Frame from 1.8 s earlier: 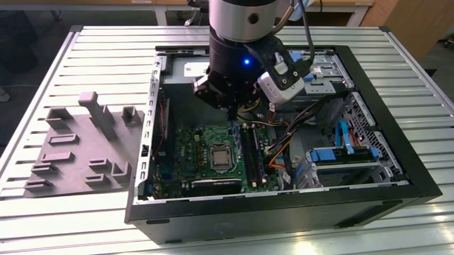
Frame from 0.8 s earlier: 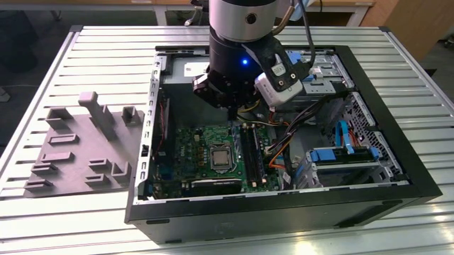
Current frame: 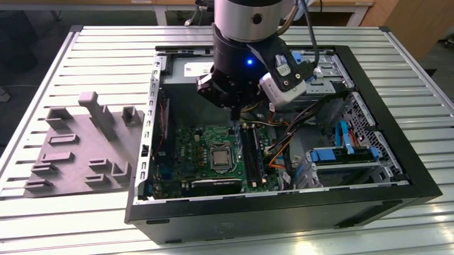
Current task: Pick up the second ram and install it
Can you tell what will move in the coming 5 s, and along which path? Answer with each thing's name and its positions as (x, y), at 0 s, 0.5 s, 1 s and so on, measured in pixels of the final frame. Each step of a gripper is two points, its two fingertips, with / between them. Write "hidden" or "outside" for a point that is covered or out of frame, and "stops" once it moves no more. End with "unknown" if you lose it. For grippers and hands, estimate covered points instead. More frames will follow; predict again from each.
blue RAM stick: (236, 123) (240, 123) (242, 123) (244, 123) (246, 123) (247, 123) (249, 123) (250, 123) stops
gripper: (236, 119)/(235, 119) (240, 119)/(238, 119) (243, 119)/(241, 119) (244, 119)/(243, 119) (246, 119)/(245, 119) (247, 119)/(246, 119) (249, 119)/(247, 119) (250, 119)/(249, 119) stops

